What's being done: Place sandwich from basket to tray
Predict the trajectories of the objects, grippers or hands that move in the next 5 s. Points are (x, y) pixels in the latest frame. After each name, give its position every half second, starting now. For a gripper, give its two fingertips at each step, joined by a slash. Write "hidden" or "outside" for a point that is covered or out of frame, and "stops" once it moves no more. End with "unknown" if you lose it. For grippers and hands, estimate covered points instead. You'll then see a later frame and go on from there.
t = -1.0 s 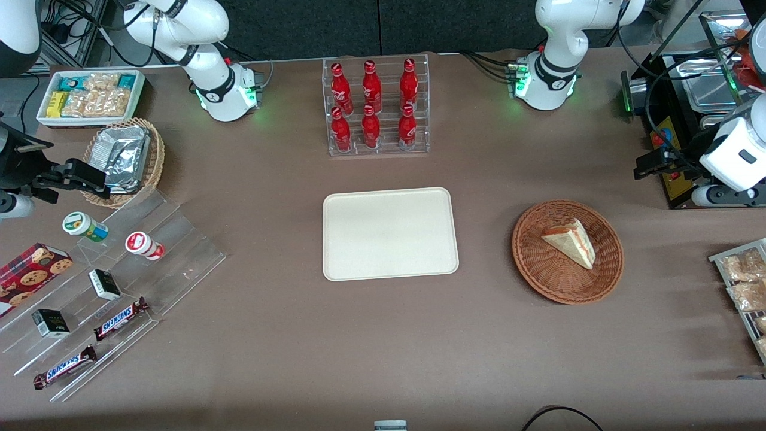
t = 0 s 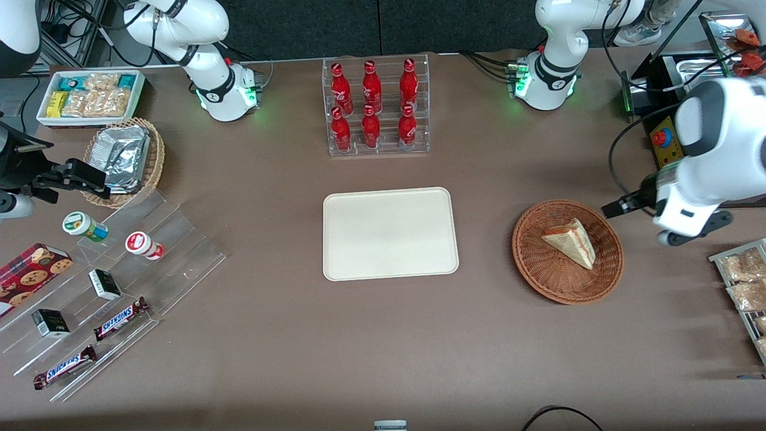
triangular sandwich: (572, 242) (572, 242) (572, 242) (572, 242) (572, 242) (572, 242) (571, 242) (570, 242) (564, 241) (550, 237) (481, 219)
gripper: (605, 212)/(639, 196) (582, 238)/(605, 213) (577, 245)/(594, 218) (577, 252)/(591, 224) (571, 251)/(584, 223) (566, 248)/(579, 221) (565, 239)/(569, 231) (565, 236)/(568, 231) (574, 229)/(578, 225) (544, 224)/(549, 220) (473, 196)/(478, 194)

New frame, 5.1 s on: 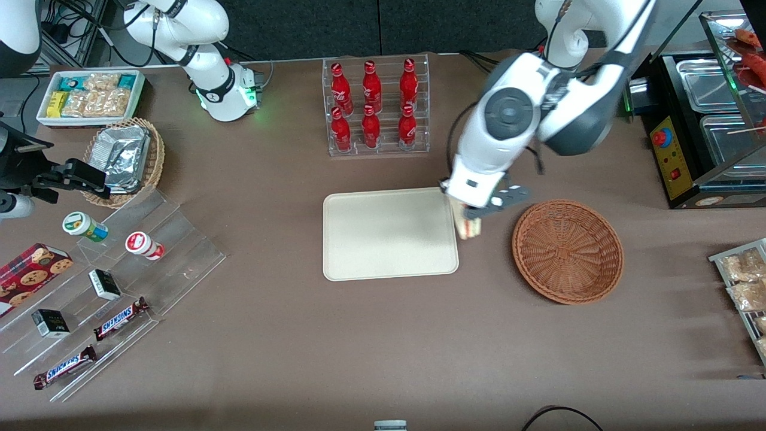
triangular sandwich: (466, 215) (407, 201) (399, 212) (393, 224) (387, 226) stops
gripper: (459, 190)/(464, 188) (406, 178)/(411, 178) (395, 191)/(400, 190) (390, 209)/(394, 208) (381, 213)/(393, 211) (375, 218)/(405, 208) (411, 235)/(443, 218) (468, 235)/(505, 218) (535, 205)/(580, 194) (617, 175)/(668, 169) (656, 152)/(709, 150)

